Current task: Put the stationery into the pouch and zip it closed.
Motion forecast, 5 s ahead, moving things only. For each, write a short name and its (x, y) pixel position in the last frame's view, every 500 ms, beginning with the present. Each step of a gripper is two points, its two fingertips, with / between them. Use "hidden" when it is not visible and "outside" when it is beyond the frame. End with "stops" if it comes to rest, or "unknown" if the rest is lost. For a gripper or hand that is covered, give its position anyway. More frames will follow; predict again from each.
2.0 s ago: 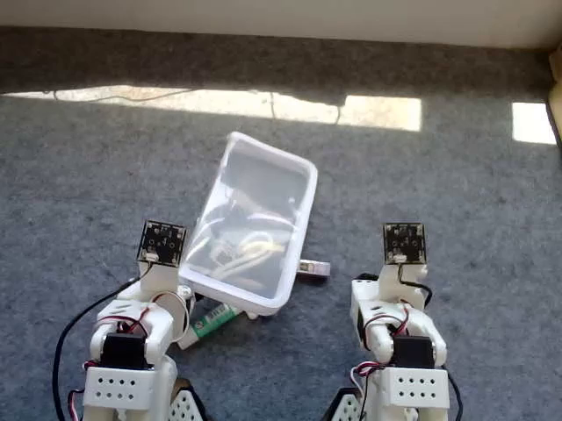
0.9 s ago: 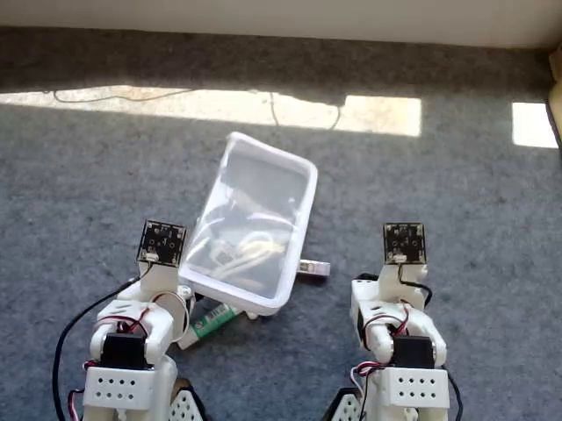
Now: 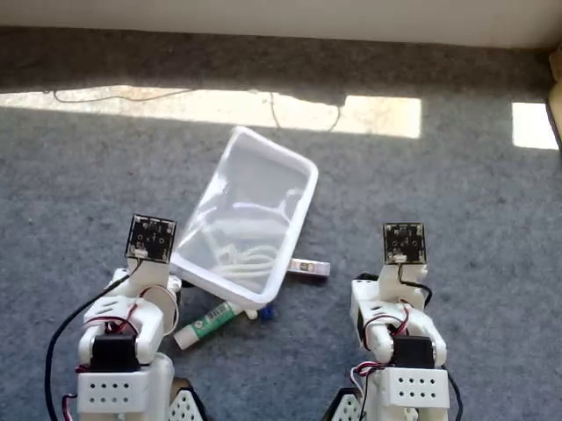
translucent zipper pouch: (247, 218) (244, 218) (242, 218) (240, 218) (257, 211) (274, 204) (302, 193) (318, 199) (313, 200) stops
left gripper: (169, 263)/(179, 266) (163, 260)/(175, 266) (157, 258)/(171, 266) (151, 255)/(167, 267) (185, 258)/(199, 272) (219, 260)/(231, 277) (260, 243)/(274, 257) (278, 227)/(300, 236) (242, 220)/(274, 227) (161, 225)/(215, 229) (121, 238)/(184, 237)
right gripper: (384, 274)/(393, 274) (384, 274)/(393, 274) (384, 274)/(393, 274) (384, 274)/(393, 274) (384, 274)/(393, 274) (384, 274)/(393, 274) (384, 274)/(393, 274) (384, 274)/(393, 274) (385, 273)/(396, 273) (377, 268)/(398, 269) (350, 272)/(383, 269)

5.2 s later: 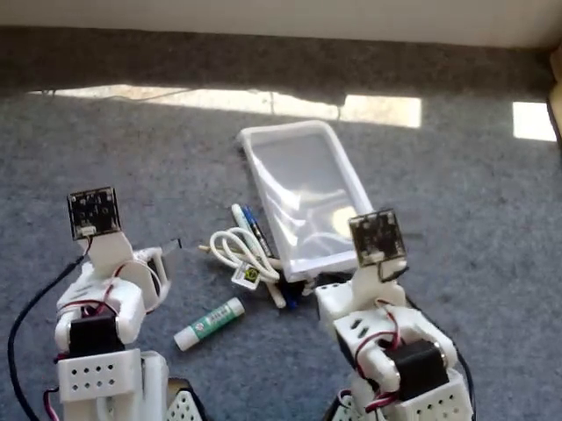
translucent zipper pouch: (313, 200) (312, 201) (309, 175) (306, 164) stops
coiled white cord: (244, 255) (244, 255) (230, 260) (225, 258) (225, 256) (225, 256) (225, 256) (225, 256) (226, 255) (231, 267) (233, 273)
cream pencil: (250, 259) (250, 259) (247, 252) (245, 246) stops
right gripper: (334, 275)/(371, 270) (310, 272)/(340, 265) (291, 254)/(324, 248) (283, 246)/(320, 239) (275, 245)/(313, 241) (269, 248)/(302, 249) (268, 248)/(297, 252) (269, 245)/(295, 251) (271, 244)/(292, 250) (275, 248)/(286, 253) (275, 249)/(284, 252)

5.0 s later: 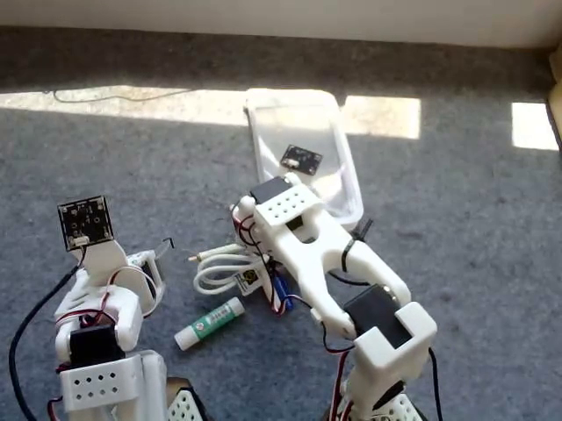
coiled white cord: (233, 273) (233, 277) (266, 291) (299, 304) (326, 315) (326, 315) (326, 316) (326, 316) (324, 316) (315, 312) (312, 300)
cream pencil: (242, 246) (246, 245) (249, 247) (252, 248) (255, 250) (255, 250) (255, 250) (255, 250) (255, 251) (256, 251) (255, 245)
left gripper: (108, 251)/(171, 242) (108, 251)/(171, 242) (108, 251)/(171, 242) (108, 251)/(171, 242) (108, 251)/(171, 242) (108, 251)/(171, 242) (108, 251)/(171, 242) (108, 251)/(171, 242) (108, 250)/(172, 241) (118, 246)/(186, 238) (166, 237)/(233, 239)
right gripper: (275, 249)/(284, 252) (268, 245)/(277, 246) (283, 253)/(291, 252) (298, 261)/(306, 259) (310, 268)/(318, 264) (309, 269)/(318, 265) (309, 270)/(317, 265) (307, 270)/(316, 266) (304, 270)/(312, 266) (298, 260)/(307, 256) (292, 237)/(301, 233)

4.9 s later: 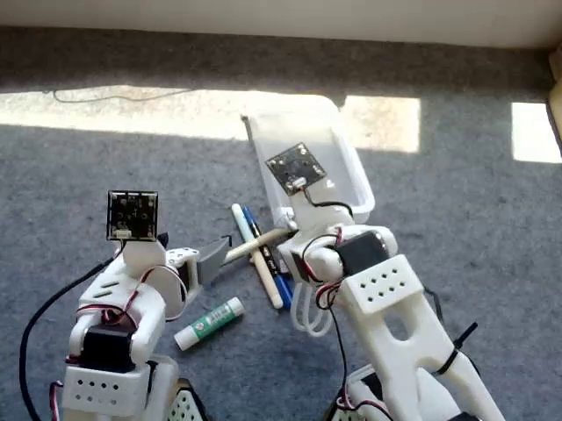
translucent zipper pouch: (310, 162) (308, 165) (306, 169) (305, 172) (302, 175) (300, 177) (298, 180) (290, 179) (283, 178) (282, 178) (287, 180)
coiled white cord: (313, 299) (311, 302) (310, 304) (308, 307) (308, 317) (308, 326) (308, 336) (327, 329) (346, 322) (356, 317) (357, 316)
left gripper: (162, 238)/(230, 239) (179, 233)/(245, 240) (195, 228)/(259, 240) (211, 224)/(274, 240) (210, 221)/(270, 238) (209, 219)/(267, 235) (208, 217)/(263, 232) (209, 216)/(242, 226) (209, 215)/(221, 219) (209, 215)/(220, 220) (207, 218)/(237, 224)
right gripper: (292, 237)/(302, 232) (289, 238)/(299, 233) (285, 239)/(295, 234) (282, 239)/(292, 234) (277, 245)/(286, 239) (272, 250)/(281, 245) (267, 255)/(276, 250) (297, 250)/(306, 246) (327, 245)/(336, 241) (345, 237)/(355, 234) (351, 233)/(361, 231)

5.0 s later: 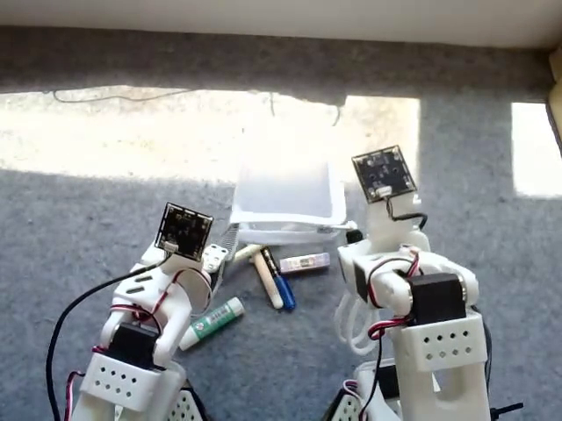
translucent zipper pouch: (287, 180) (287, 187) (277, 202) (253, 206) (226, 193) (218, 185) (203, 170) (198, 169) (191, 172) (193, 174) (194, 175)
coiled white cord: (357, 316) (351, 334) (350, 335) (340, 322) (287, 290) (288, 278) (283, 240) (281, 225) (275, 217) stops
left gripper: (207, 218)/(237, 224) (199, 214)/(244, 228) (199, 211)/(232, 227) (188, 210)/(200, 218) (156, 201)/(165, 209) (148, 189)/(157, 198) (138, 164)/(148, 169) (139, 161)/(149, 164) (132, 165)/(143, 168) (135, 168)/(146, 171) (136, 169)/(147, 173)
right gripper: (351, 233)/(361, 231) (334, 253)/(344, 250) (327, 256)/(341, 250) (329, 265)/(356, 251) (332, 261)/(364, 247) (338, 247)/(374, 237) (337, 244)/(374, 236) (331, 246)/(368, 240) (314, 248)/(352, 254) (296, 246)/(331, 267) (293, 247)/(324, 271)

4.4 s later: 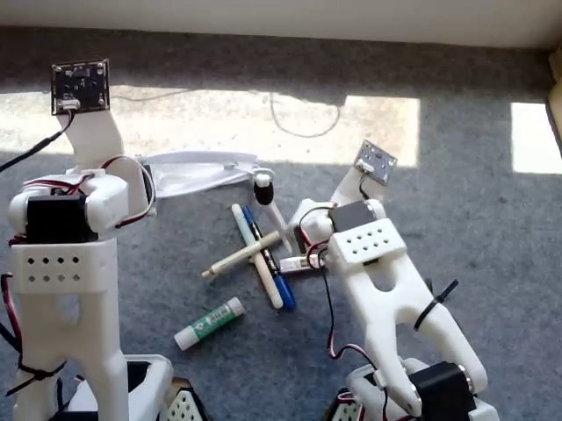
coiled white cord: (275, 217) (271, 217) (268, 217) (267, 217) (266, 217) (267, 220) (267, 221) (267, 221) (267, 221) (267, 219) (258, 220)
small lilac eraser: (305, 263) (305, 263) (305, 263) (304, 262) (301, 261) (303, 261) (309, 261) (314, 261) (336, 249) (334, 225) (297, 196)
right gripper: (297, 246)/(332, 267) (294, 247)/(325, 271) (290, 249)/(318, 275) (290, 248)/(317, 275) (289, 246)/(316, 272) (297, 246)/(319, 266) (309, 247)/(323, 260) (316, 248)/(329, 259) (335, 236)/(350, 244) (331, 211)/(349, 217) (290, 189)/(311, 187)

